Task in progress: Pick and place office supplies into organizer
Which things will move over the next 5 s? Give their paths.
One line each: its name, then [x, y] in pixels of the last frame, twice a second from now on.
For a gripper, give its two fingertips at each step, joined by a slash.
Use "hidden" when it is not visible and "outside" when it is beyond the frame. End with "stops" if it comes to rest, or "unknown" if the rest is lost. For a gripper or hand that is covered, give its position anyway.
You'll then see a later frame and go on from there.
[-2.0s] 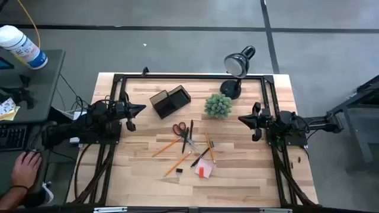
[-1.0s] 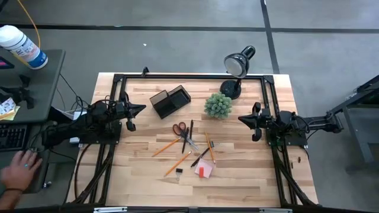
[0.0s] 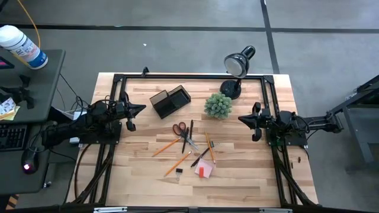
robot's left gripper: [146, 106]/[146, 106] [146, 106]/[146, 106] [146, 106]/[146, 106] [146, 106]/[146, 106] [146, 106]/[146, 106] [146, 106]/[146, 106] [147, 106]/[147, 106] [148, 111]/[148, 111] [145, 104]/[145, 104] [146, 96]/[146, 96] [147, 93]/[147, 93]
robot's right gripper: [238, 118]/[238, 118] [238, 118]/[238, 118] [238, 118]/[238, 118] [238, 118]/[238, 118] [238, 118]/[238, 118] [238, 118]/[238, 118] [238, 118]/[238, 118] [239, 114]/[239, 114] [244, 107]/[244, 107] [240, 110]/[240, 110] [229, 113]/[229, 113]

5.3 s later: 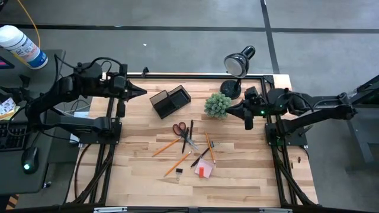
orange pencil: [210, 148] [210, 148] [210, 148] [210, 148] [210, 148] [210, 148] [210, 148] [210, 148] [209, 146] [207, 144] [205, 141]
black binder clip: [213, 144] [213, 144] [213, 144] [213, 144] [213, 144] [213, 144] [213, 144] [213, 144] [218, 142] [222, 140] [227, 138]
robot's left gripper: [148, 92]/[148, 92] [150, 94]/[150, 94] [155, 106]/[155, 106] [146, 110]/[146, 110] stops
robot's right gripper: [224, 110]/[224, 110] [221, 117]/[221, 117] [214, 125]/[218, 122] [208, 136]/[215, 134] [205, 135]/[211, 134] [203, 136]/[209, 134] [203, 137]/[208, 134] [201, 135]/[207, 132] [202, 136]/[206, 134] [203, 138]/[204, 137] [192, 127]/[192, 127]

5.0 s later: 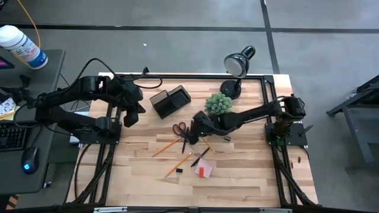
orange pencil: [205, 141] [186, 98] [171, 87] [163, 84] [163, 85] [160, 90] [157, 94] [156, 96] [155, 99] stops
robot's left gripper: [145, 112]/[145, 112] [141, 109]/[141, 109] [144, 103]/[144, 103] [144, 103]/[144, 103] [143, 105]/[143, 105] [143, 106]/[143, 106] [143, 107]/[143, 107] [143, 107]/[143, 107] [143, 107]/[143, 107] [142, 105]/[142, 105] [143, 100]/[143, 100]
robot's right gripper: [192, 127]/[192, 127] [174, 81]/[174, 81] [163, 68]/[164, 68] [162, 64]/[162, 64] [160, 67]/[161, 66] [151, 73]/[151, 73] [147, 84]/[148, 83] [146, 87]/[147, 84] [147, 94]/[148, 90] [168, 118]/[168, 114] [177, 124]/[180, 121]

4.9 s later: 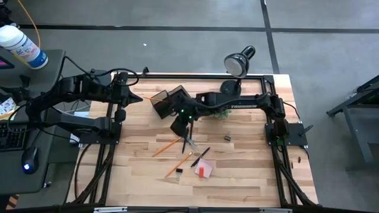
black pen: [185, 140] [185, 140] [185, 140] [185, 140] [185, 140] [185, 140] [186, 141] [185, 139] [181, 133] [177, 128] [169, 103]
robot's left gripper: [143, 100]/[143, 100] [145, 99]/[145, 99] [151, 100]/[151, 100] [156, 99]/[156, 99] [156, 98]/[156, 98] [157, 98]/[157, 98] [157, 98]/[157, 98] [157, 97]/[157, 97] [157, 97]/[157, 97] [155, 98]/[155, 98] [145, 94]/[145, 94]
robot's right gripper: [176, 123]/[178, 119] [179, 125]/[183, 123] [182, 126]/[190, 123] [182, 130]/[189, 129] [183, 128]/[190, 127] [184, 128]/[191, 127] [183, 129]/[189, 128] [185, 129]/[187, 129] [182, 129]/[184, 129] [174, 114]/[176, 114] [162, 80]/[164, 79]

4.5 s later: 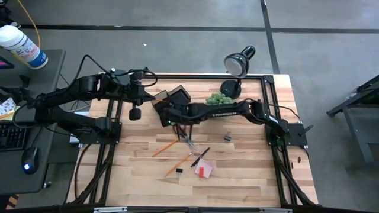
black pen: [177, 127] [168, 102] [162, 87] [161, 88] [160, 93] [159, 98] stops
robot's left gripper: [155, 99]/[155, 99] [145, 93]/[145, 93] [144, 94]/[144, 94] [144, 94]/[144, 94] [144, 94]/[144, 94] [144, 94]/[144, 94] [144, 95]/[144, 95] [137, 93]/[137, 93] stops
robot's right gripper: [173, 112]/[175, 112] [161, 78]/[163, 78] [157, 69]/[159, 68] [155, 68]/[157, 67] [154, 79]/[156, 78] [151, 83]/[153, 80] [148, 90]/[151, 85] [168, 113]/[171, 108] [174, 130]/[178, 126] [182, 132]/[188, 127] [183, 137]/[189, 131]

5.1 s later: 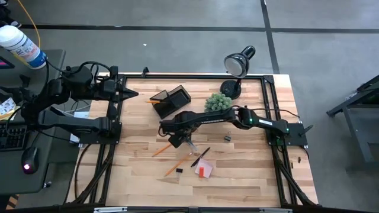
red-handled scissors: [184, 134] [184, 134] [184, 134] [183, 135] [183, 134] [182, 134] [174, 126] [162, 110] [150, 95] [152, 89] [154, 84]
robot's left gripper: [139, 94]/[139, 94] [139, 93]/[139, 94] [139, 93]/[139, 93] [139, 93]/[139, 93] [139, 92]/[139, 92] [139, 92]/[139, 92] [139, 92]/[139, 92] [137, 92]/[137, 92] [136, 92]/[136, 92] [134, 93]/[134, 93] [130, 91]/[130, 91]
robot's right gripper: [183, 137]/[189, 132] [182, 138]/[187, 133] [181, 136]/[186, 131] [181, 138]/[186, 133] [182, 137]/[185, 135] [180, 138]/[183, 135] [176, 138]/[179, 135] [162, 124]/[165, 121] [148, 98]/[151, 94] [148, 82]/[152, 79] [153, 83]/[157, 80]

